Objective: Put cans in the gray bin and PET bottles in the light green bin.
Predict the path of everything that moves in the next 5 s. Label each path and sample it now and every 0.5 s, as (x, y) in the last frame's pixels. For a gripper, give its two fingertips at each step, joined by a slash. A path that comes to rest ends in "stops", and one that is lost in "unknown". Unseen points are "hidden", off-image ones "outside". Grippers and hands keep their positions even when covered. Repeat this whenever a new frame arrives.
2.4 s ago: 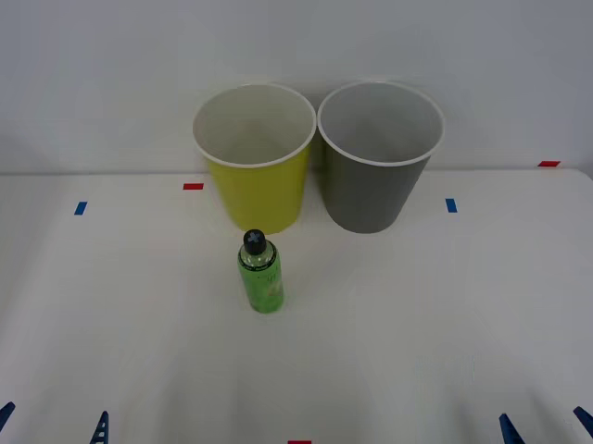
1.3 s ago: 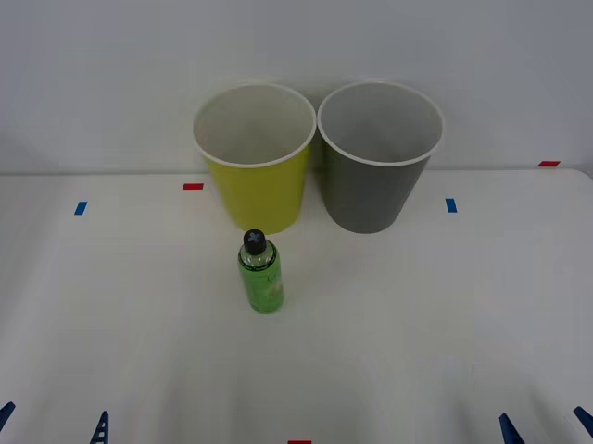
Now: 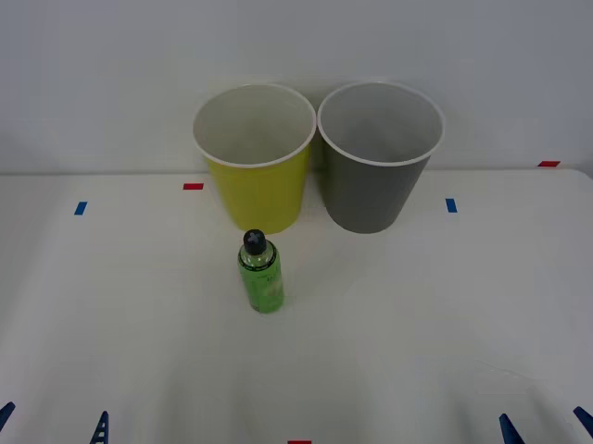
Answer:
robot's left gripper: (101, 416)/(15, 407) (101, 416)/(15, 407) (101, 416)/(15, 407) (116, 418)/(38, 397) (155, 396)/(96, 356) (193, 376)/(144, 329) (222, 346)/(178, 298) (240, 320)/(196, 276) (264, 308)/(221, 267) (288, 295)/(245, 254) (299, 283)/(257, 243)

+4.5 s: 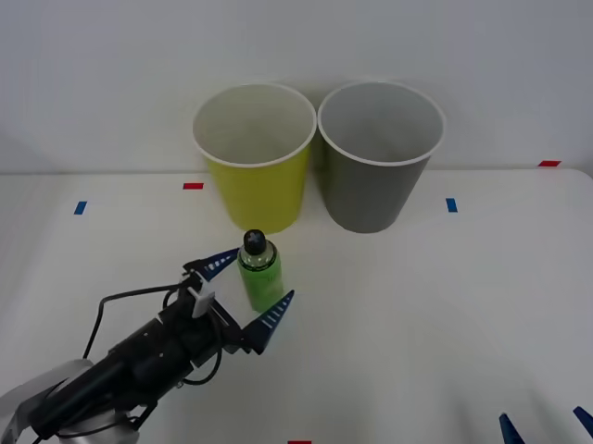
green PET bottle: (261, 274) (261, 274) (263, 275) (265, 276) (268, 273) (283, 270) (281, 238) (250, 199) (203, 158) (183, 74) (206, 22)
robot's left gripper: (289, 294)/(247, 253) (300, 283)/(257, 243) (301, 276)/(261, 240) (286, 262)/(276, 253) (286, 261)/(278, 253) (307, 260)/(298, 251) (307, 229)/(297, 218) (281, 194)/(271, 182) (237, 157)/(227, 145) (219, 62)/(207, 54) outside

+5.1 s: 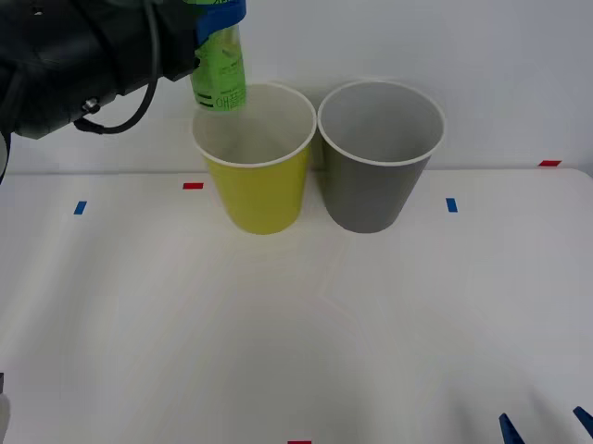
green PET bottle: (209, 16) (239, 19) (250, 50) (250, 93) (246, 149) (246, 170) (247, 169) (247, 164) (264, 161) stops
robot's left gripper: outside outside outside (293, 8)/outside (296, 9)/outside (294, 10)/outside (247, 60)/(182, 27) (191, 120)/(124, 91) (149, 153)/(77, 130) (118, 198)/(37, 175) (103, 230)/(20, 213)

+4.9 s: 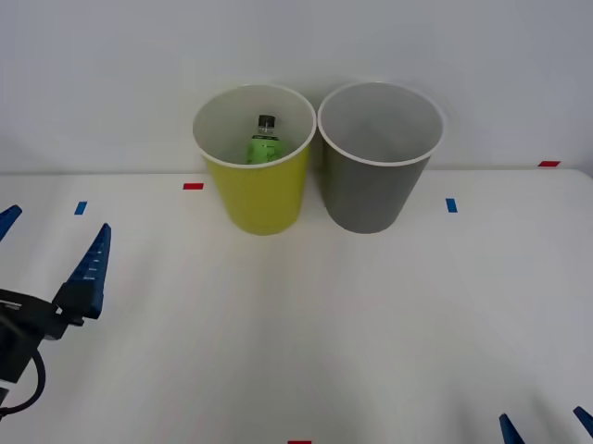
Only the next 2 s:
robot's left gripper: (104, 229)/(22, 210) (107, 283)/(29, 270) (97, 343)/(18, 334) (91, 394)/(10, 387) (88, 409)/(5, 404)

